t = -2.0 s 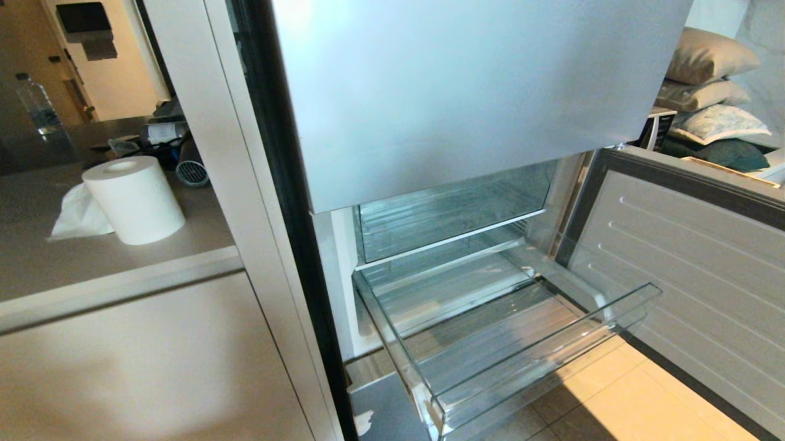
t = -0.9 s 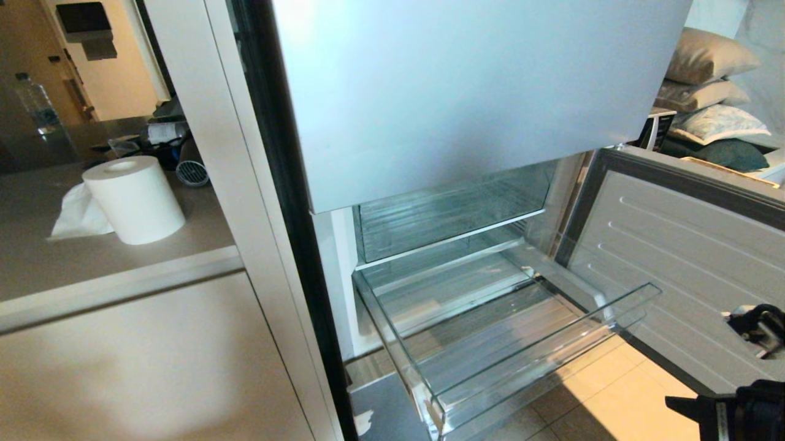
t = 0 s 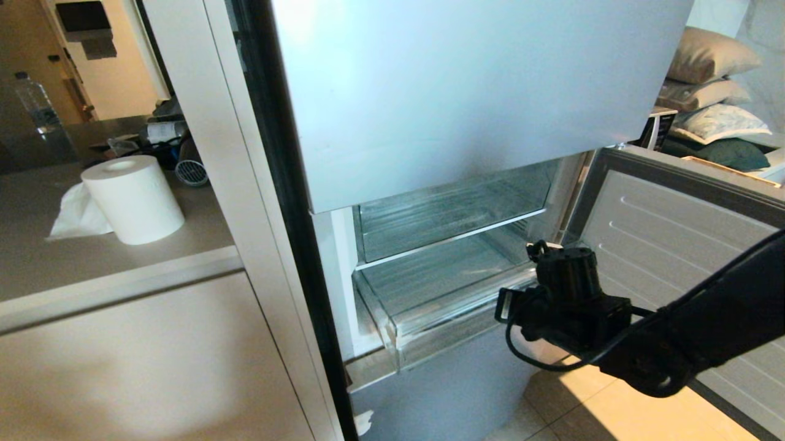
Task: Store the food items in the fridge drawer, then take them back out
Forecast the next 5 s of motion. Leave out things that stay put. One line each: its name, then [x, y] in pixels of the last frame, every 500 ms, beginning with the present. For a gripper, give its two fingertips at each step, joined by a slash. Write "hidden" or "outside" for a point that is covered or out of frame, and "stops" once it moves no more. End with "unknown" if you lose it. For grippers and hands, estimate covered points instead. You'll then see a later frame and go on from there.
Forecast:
clear plastic fridge drawer: [449, 287] [443, 266] [442, 262] [442, 262] [442, 258] [442, 249] [439, 228] [439, 223] stops
silver fridge door with ribbed lining: [704, 279] [704, 279] [704, 279] [704, 279] [701, 276] [695, 269] [680, 253] [675, 248] stops
robot's right gripper: [499, 293]/[500, 294] [515, 312]/[516, 312] [649, 348]/[651, 348] outside outside outside outside outside outside outside outside

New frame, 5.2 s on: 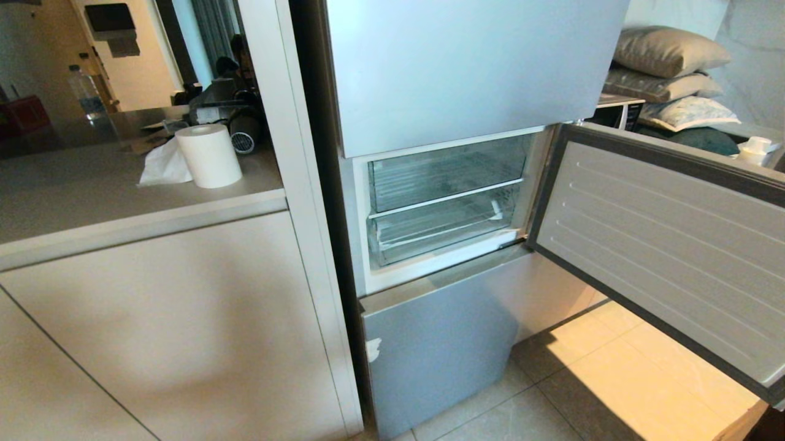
silver fridge door with ribbed lining: [672, 246] [672, 246] [672, 249] [672, 252] [669, 262] [666, 272] [656, 282] [628, 283] [554, 252] [480, 221] [465, 215]
robot's right gripper: outside outside outside outside outside outside outside [673, 261]/[674, 262] [545, 244]/[546, 244] [460, 209]/[461, 209] [487, 226]/[488, 226]

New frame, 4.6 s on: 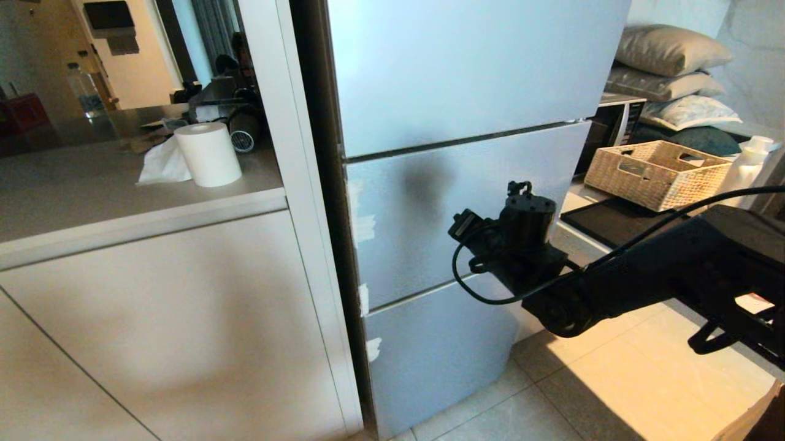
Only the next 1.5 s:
robot's right gripper: [456, 212]/[456, 213] [511, 228]/[512, 228] [740, 309]/[741, 309] outside

